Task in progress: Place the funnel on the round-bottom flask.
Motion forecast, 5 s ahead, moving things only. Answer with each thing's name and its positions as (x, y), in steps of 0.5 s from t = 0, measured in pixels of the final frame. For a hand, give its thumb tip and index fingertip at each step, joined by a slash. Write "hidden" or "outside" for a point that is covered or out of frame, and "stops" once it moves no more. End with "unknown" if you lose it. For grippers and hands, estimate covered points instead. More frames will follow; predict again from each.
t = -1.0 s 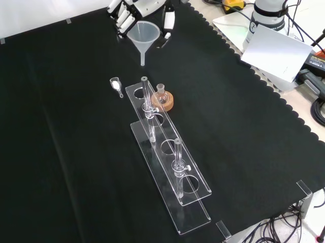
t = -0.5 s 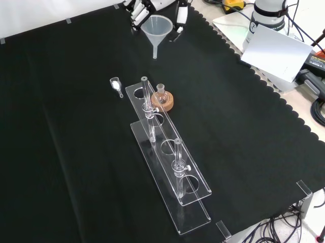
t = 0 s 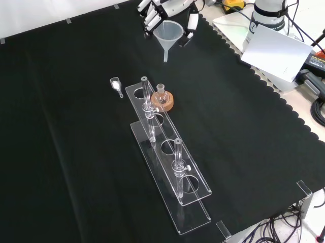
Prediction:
translucent plastic funnel: (168, 37) (166, 52) (162, 57) (160, 61) (160, 64) (160, 67) (160, 69) (159, 74) (158, 74) (158, 76) (159, 77)
white five-fingered robot hand: (182, 44)/(147, 36) (180, 58)/(147, 51) (175, 64)/(143, 57) (173, 67)/(141, 62) (173, 70)/(141, 65) (173, 73)/(142, 68) (172, 74)/(141, 70) (171, 79)/(140, 75) (170, 79)/(139, 75) (171, 81)/(140, 77) (172, 82)/(141, 78)

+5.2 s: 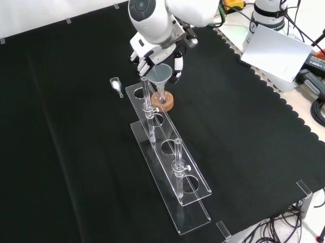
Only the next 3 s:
white five-fingered robot hand: (172, 82)/(141, 78) (171, 82)/(140, 78) (171, 81)/(139, 78) (172, 80)/(138, 78) (173, 78)/(136, 75) (176, 76)/(135, 72) (179, 73)/(134, 69)

